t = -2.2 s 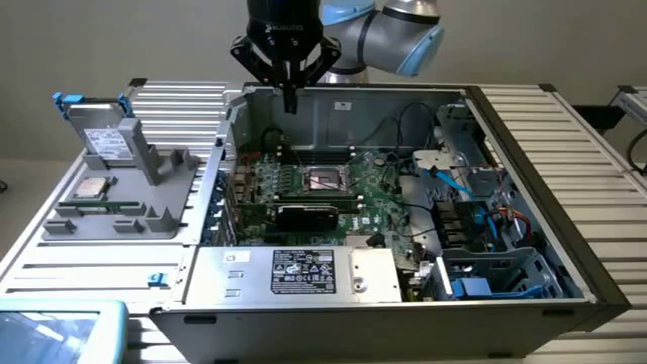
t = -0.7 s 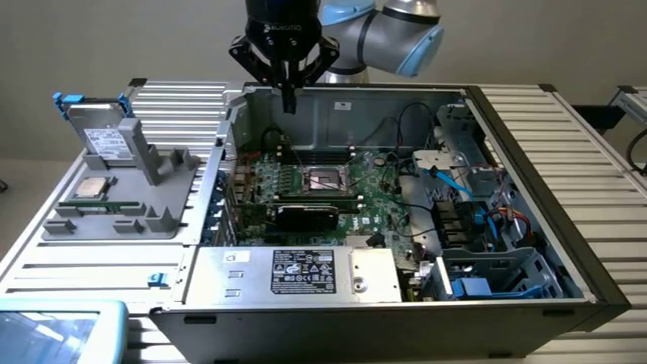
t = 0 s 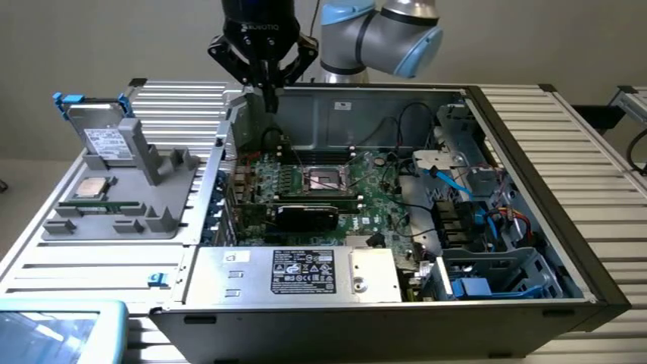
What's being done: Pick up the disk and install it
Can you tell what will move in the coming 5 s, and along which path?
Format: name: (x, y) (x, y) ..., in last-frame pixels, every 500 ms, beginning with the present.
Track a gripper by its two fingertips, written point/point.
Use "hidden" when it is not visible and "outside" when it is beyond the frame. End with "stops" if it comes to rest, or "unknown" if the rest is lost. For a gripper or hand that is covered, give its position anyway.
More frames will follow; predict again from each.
gripper: (266, 111)/(265, 111) (249, 110)/(249, 110) (236, 106)/(235, 106) (223, 102)/(222, 102) (209, 98)/(209, 98) (195, 95)/(195, 95) (181, 92)/(180, 92) (166, 88)/(166, 88) (152, 85)/(151, 85) (137, 83)/(137, 83) (123, 80)/(123, 80)

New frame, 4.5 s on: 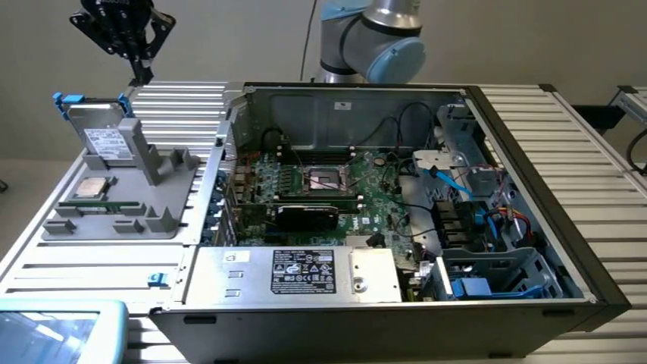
gripper: (137, 83)/(137, 83) (123, 80)/(123, 80) (109, 79)/(109, 79) (95, 78)/(95, 78) (83, 77)/(82, 77) (71, 78)/(70, 78) (59, 78)/(58, 78) stops

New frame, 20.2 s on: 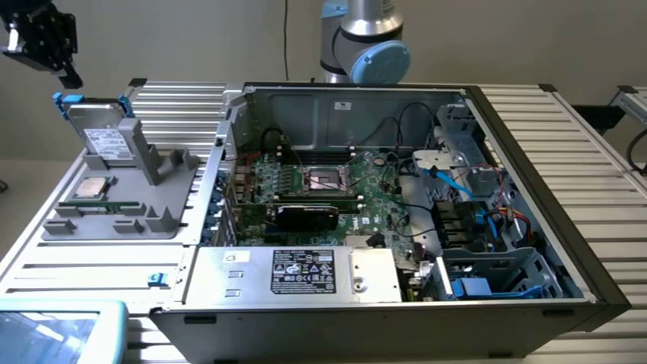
gripper: (66, 90)/(66, 90) (66, 93)/(66, 93) (66, 94)/(66, 94) (65, 95)/(65, 95) (64, 96)/(64, 96) (63, 97)/(63, 96) (63, 97)/(63, 96) (62, 97)/(63, 97) (62, 97)/(63, 97) (60, 99)/(65, 95) (58, 101)/(66, 93)

